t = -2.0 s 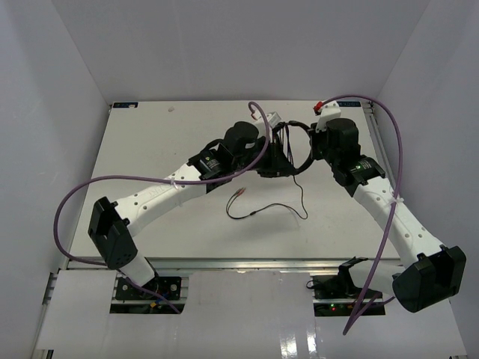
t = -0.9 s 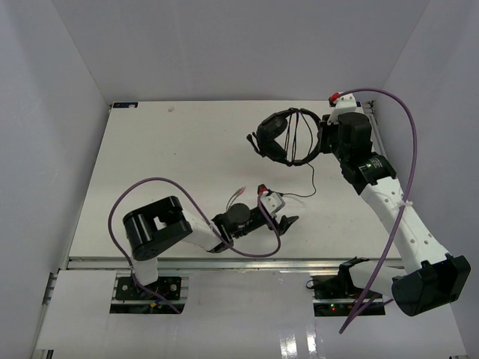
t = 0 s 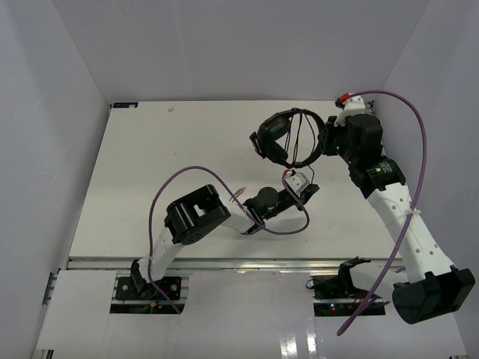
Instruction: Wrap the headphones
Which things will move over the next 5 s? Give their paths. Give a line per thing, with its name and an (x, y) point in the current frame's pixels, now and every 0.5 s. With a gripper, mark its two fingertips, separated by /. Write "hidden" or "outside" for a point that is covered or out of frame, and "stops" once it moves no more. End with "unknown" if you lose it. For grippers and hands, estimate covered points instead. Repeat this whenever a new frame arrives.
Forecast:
black wired headphones: (290, 139) (292, 138) (294, 139) (287, 147) (288, 141) (290, 141) (290, 144) (292, 151) (293, 157) (295, 156) (298, 169)
robot's left gripper: (318, 187)/(319, 187) (302, 205)/(302, 205) (295, 218)/(295, 218) (296, 219)/(296, 219) (293, 216)/(297, 224) (293, 204)/(302, 224) (276, 203)/(285, 222) (283, 197)/(287, 205) (266, 213)/(266, 213) (262, 224)/(262, 224) (248, 209)/(248, 209)

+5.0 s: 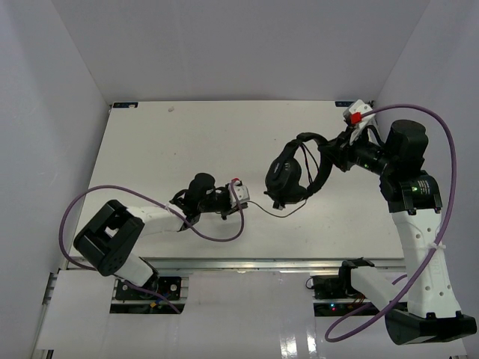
black wired headphones: (298, 171) (293, 191) (291, 199) (291, 212) (288, 211) (278, 179) (280, 162) (285, 149) (288, 143) (286, 141) (284, 144)
robot's left gripper: (247, 206)/(247, 206) (253, 193)/(253, 193) (252, 189)/(252, 189) (244, 160)/(244, 160) (250, 162)/(250, 162) (268, 170)/(268, 170) (280, 174)/(280, 174) (296, 174)/(298, 174) (293, 189)/(299, 194) (267, 207)/(280, 226) (292, 192)/(304, 210)
robot's right gripper: (318, 146)/(320, 145) (305, 163)/(305, 161) (302, 168)/(303, 166) (303, 182)/(304, 180) (304, 180)/(305, 178) (305, 159)/(306, 158) (310, 148)/(312, 147) (316, 144)/(318, 143) (317, 140)/(319, 139) (315, 140)/(317, 140) (313, 141)/(314, 141)

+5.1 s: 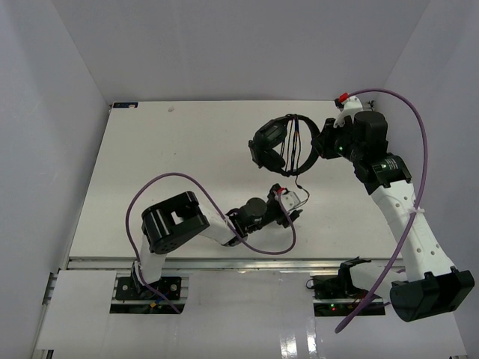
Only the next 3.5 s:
black wired headphones: (284, 145) (284, 146) (284, 160) (286, 180) (287, 204) (272, 202) (262, 201) (260, 200)
robot's left gripper: (292, 193)/(303, 209) (299, 207)/(299, 207) (264, 211)/(264, 211) (255, 211)/(255, 211) (252, 198)/(252, 198) (237, 198)/(237, 198) (231, 193)/(235, 196) (200, 160)/(218, 172)
robot's right gripper: (312, 141)/(314, 141) (311, 142)/(313, 141) (305, 151)/(306, 150) (303, 157)/(304, 155) (301, 183)/(301, 182) (279, 180)/(280, 179) (272, 187)/(278, 177) (297, 166)/(317, 151)

